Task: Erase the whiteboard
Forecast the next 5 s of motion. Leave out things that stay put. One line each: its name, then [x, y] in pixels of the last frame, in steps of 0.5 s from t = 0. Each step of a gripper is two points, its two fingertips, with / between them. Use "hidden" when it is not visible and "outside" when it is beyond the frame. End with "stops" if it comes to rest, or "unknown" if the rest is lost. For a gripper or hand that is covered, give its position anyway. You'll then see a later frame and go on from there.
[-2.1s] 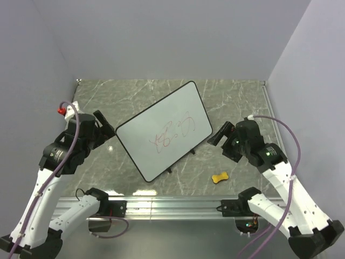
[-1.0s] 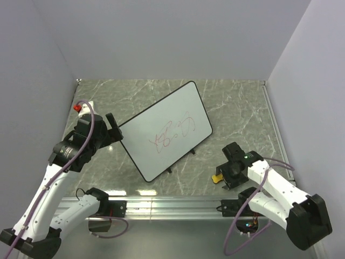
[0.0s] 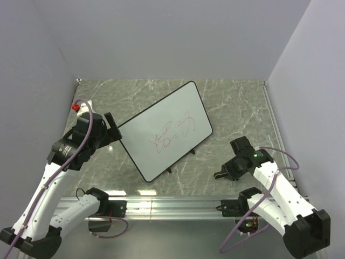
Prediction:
yellow bone-shaped eraser: [222, 174] [222, 174] [222, 174] [222, 176] [223, 181] [224, 182] [224, 182] [224, 182] [224, 180] [223, 179] [221, 177]
robot's right gripper: [222, 171]/[226, 177] [222, 168]/[222, 168] [226, 171]/[226, 171] [219, 163]/[219, 163] [224, 176]/[225, 177] [219, 166]/[229, 181] [220, 179]/[228, 194] [220, 179]/[226, 189] [221, 173]/[226, 182] [221, 175]/[225, 180] [221, 176]/[224, 180]

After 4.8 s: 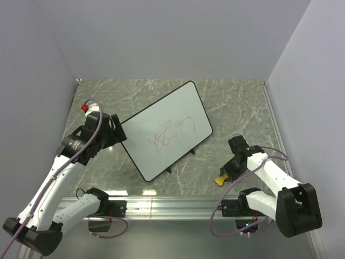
yellow bone-shaped eraser: [222, 179] [219, 173] [211, 145] [210, 140] [199, 133] [169, 124] [165, 127] [173, 137] [182, 164] [170, 152] [164, 147]
robot's left gripper: [103, 141]/[123, 134] [96, 121]/[116, 111] [119, 98]/[135, 92] [147, 103]/[157, 101] [160, 110]/[162, 110] [160, 113]/[161, 113] [157, 116]/[158, 116] stops
robot's right gripper: [221, 176]/[225, 180] [218, 172]/[222, 175] [210, 136]/[213, 140] [210, 137]/[213, 140] [202, 132]/[205, 135] [169, 123]/[172, 125] [165, 125]/[167, 127] [174, 137]/[176, 140] [183, 164]/[186, 167] [169, 149]/[172, 151] [164, 145]/[168, 148]

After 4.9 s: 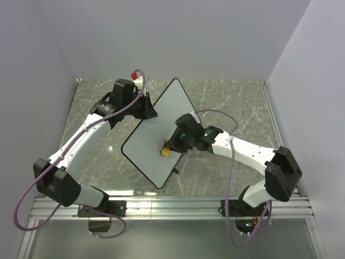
yellow bone-shaped eraser: [165, 149] [157, 137] [155, 147] [167, 166] [169, 166] [180, 121] [178, 131] [180, 139] [174, 108] [181, 122] [185, 128]
robot's right gripper: [165, 146]/[168, 148] [156, 134]/[159, 136] [151, 128]/[153, 131] [168, 163]/[170, 166] [169, 162]/[172, 165] [178, 111]/[179, 114] [176, 123]/[177, 126] [181, 140]/[182, 143] [174, 99]/[175, 102] [184, 124]/[185, 127] [185, 128]/[187, 130]

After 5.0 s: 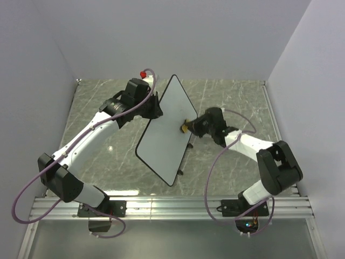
yellow bone-shaped eraser: [185, 126] [180, 99] [186, 118] [187, 119] [184, 102] [209, 116] [219, 142] stops
robot's left gripper: [161, 115]/[162, 115] [163, 115]/[165, 116] [164, 115]/[166, 116] [163, 116]/[164, 116] [163, 116]/[164, 116] [165, 117]/[166, 118] [160, 117]/[164, 118] [148, 120]/[158, 123] [145, 125]/[159, 130] [140, 117]/[159, 122] [122, 105]/[144, 102]
robot's right gripper: [185, 124]/[186, 127] [178, 85]/[179, 88] [189, 124]/[190, 127] [188, 121]/[189, 124] [182, 93]/[183, 96] [211, 117]/[212, 120] [220, 145]/[227, 155] [221, 138]/[231, 150] [222, 137]/[233, 150] [222, 134]/[235, 146] [223, 111]/[237, 122]

